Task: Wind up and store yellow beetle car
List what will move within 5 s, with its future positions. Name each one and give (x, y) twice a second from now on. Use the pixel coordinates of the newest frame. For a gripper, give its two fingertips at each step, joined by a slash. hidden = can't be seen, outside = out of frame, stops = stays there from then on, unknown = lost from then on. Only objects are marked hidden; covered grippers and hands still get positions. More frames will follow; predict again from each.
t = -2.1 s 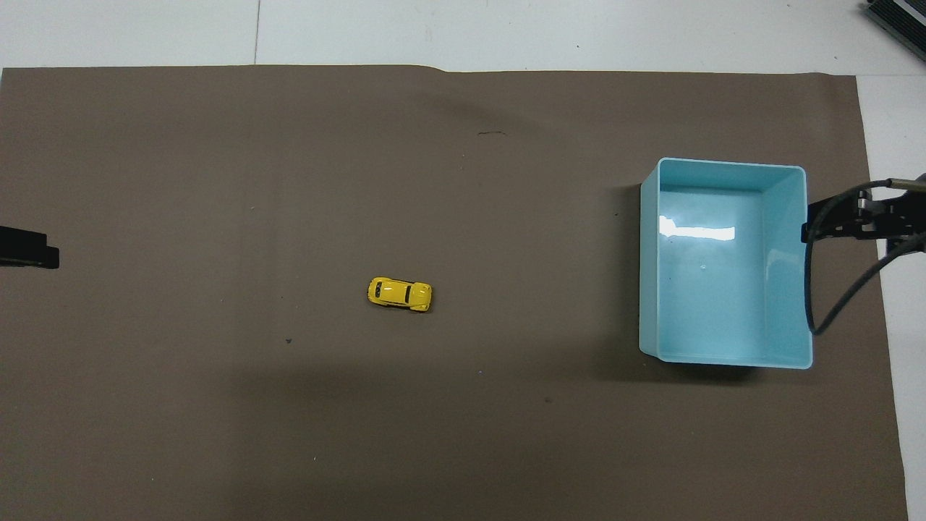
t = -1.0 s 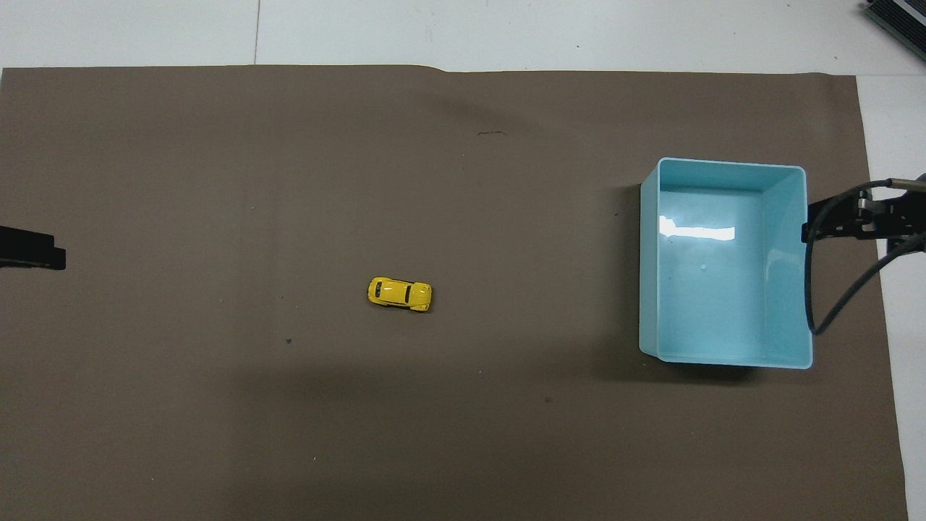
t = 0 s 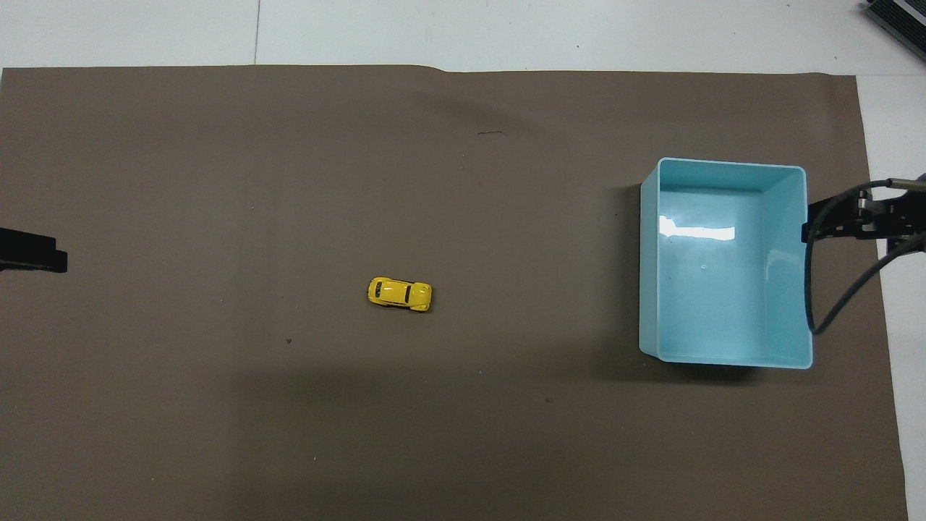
robot's left gripper: (55, 261)/outside (73, 259)/outside (140, 247)/(57, 271) (140, 233)/(68, 284) (125, 233)/(78, 306) (113, 226)/(100, 307) (156, 223)/(151, 299) (221, 212)/(220, 281) (303, 227)/(300, 287) (354, 234)/(356, 288) (381, 243)/(383, 295)

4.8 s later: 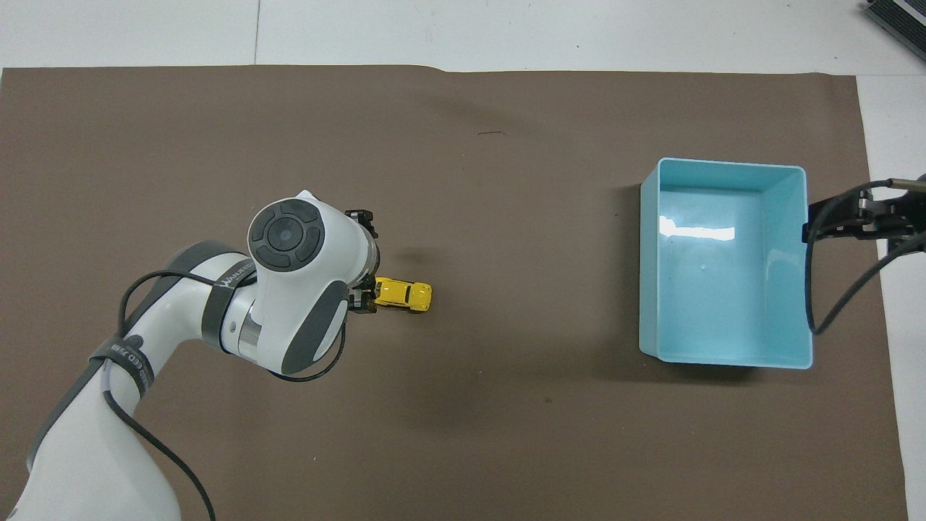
yellow beetle toy car: (399, 294) (399, 294) (399, 293) (399, 292) (387, 288) (360, 287) (343, 287) (367, 285) (466, 273) (577, 256) (602, 252)
robot's left gripper: (370, 237)/(372, 290) (393, 258)/(395, 308) (389, 267)/(391, 313) (390, 277)/(391, 302) (378, 273)/(380, 298) (344, 273)/(347, 298) (331, 274)/(334, 298) (314, 252)/(319, 298) (292, 216)/(301, 267) (293, 174)/(303, 228) (271, 113)/(279, 176)

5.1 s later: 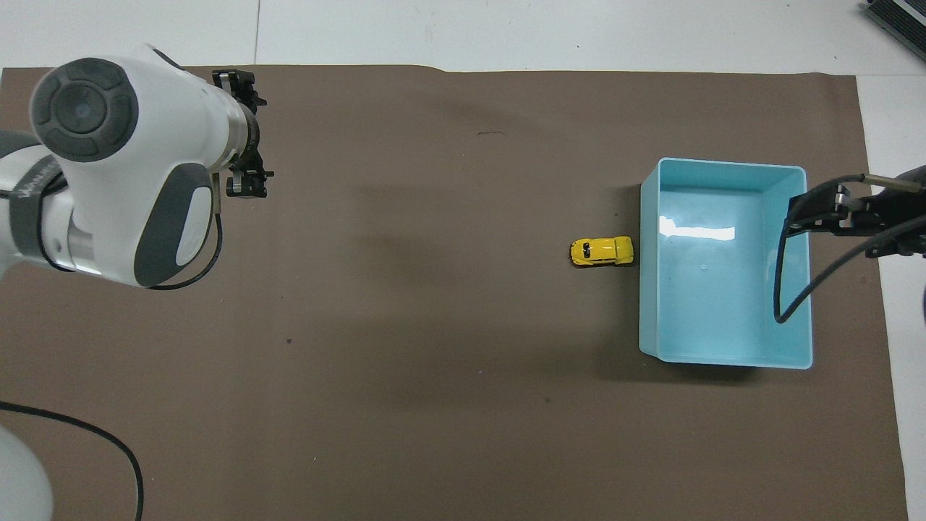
yellow beetle toy car: (602, 252) (602, 252) (602, 252) (602, 252) (602, 252) (602, 252) (602, 252) (602, 260) hidden (577, 249) (614, 235)
robot's left gripper: (254, 104)/(262, 170) (192, 89)/(183, 159) (164, 137)/(133, 200) (139, 168)/(83, 219) (116, 177)/(41, 212) (59, 187)/outside (33, 201)/outside (18, 212)/outside (20, 208)/outside (46, 229)/outside (45, 233)/outside
robot's right gripper: (868, 247)/(789, 228) (816, 264)/(745, 223) (729, 261)/(681, 207) (648, 267)/(622, 211) (628, 270)/(613, 215) (606, 278)/(596, 228) (609, 279)/(599, 231) (604, 272)/(598, 244) (592, 263)/(586, 239) (581, 254)/(572, 229) (627, 241)/(608, 218)

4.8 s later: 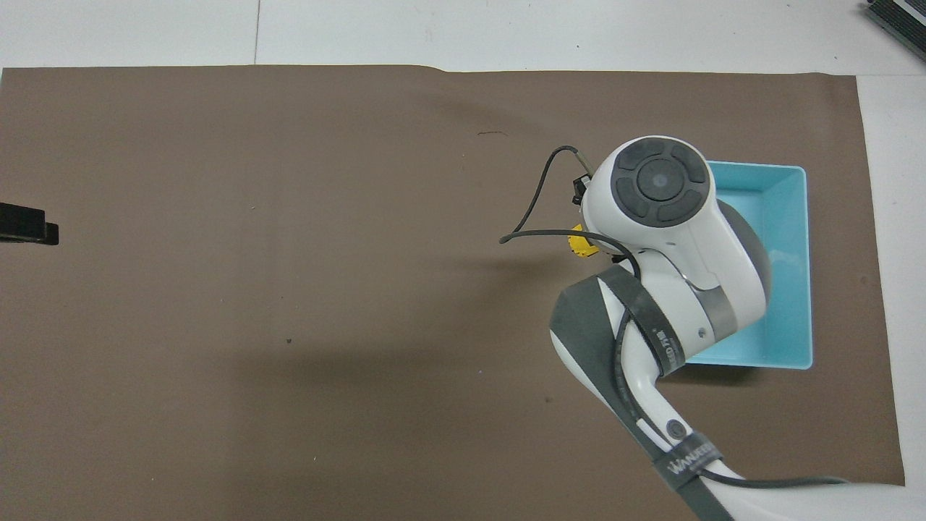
yellow beetle toy car: (602, 237) (639, 229) (699, 226) (741, 230) (747, 245) (734, 263) (717, 278) (710, 283) stops
robot's left gripper: (46, 233)/outside (46, 233)/outside (46, 233)/outside (49, 235)/outside (70, 234)/outside stops
robot's right gripper: (610, 243)/(595, 218) (649, 237)/(626, 217) (703, 230)/(674, 218) (760, 236)/(729, 232) (763, 247)/(733, 247) (749, 264)/(722, 266) (731, 281)/(706, 282) (721, 287)/(695, 288) (762, 276)/(707, 278) (835, 265)/(768, 259) (868, 267)/(793, 252)

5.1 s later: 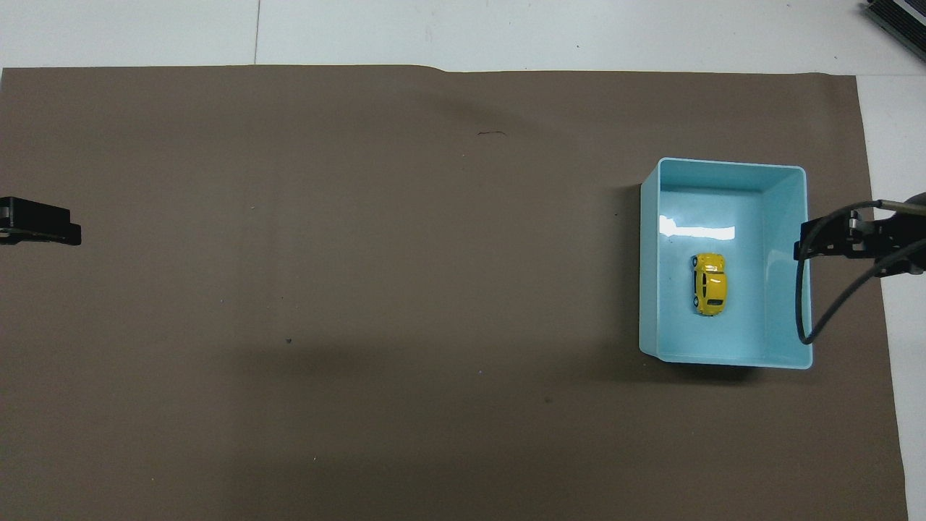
robot's right gripper: (875, 267)/(799, 252) (885, 251)/(808, 237) (863, 252)/(786, 240) (867, 252)/(789, 240) (867, 252)/(789, 240) (867, 252)/(789, 240) (867, 252)/(789, 240) (867, 252)/(789, 240) (867, 252)/(789, 240) (870, 252)/(793, 240) (874, 247)/(797, 234)

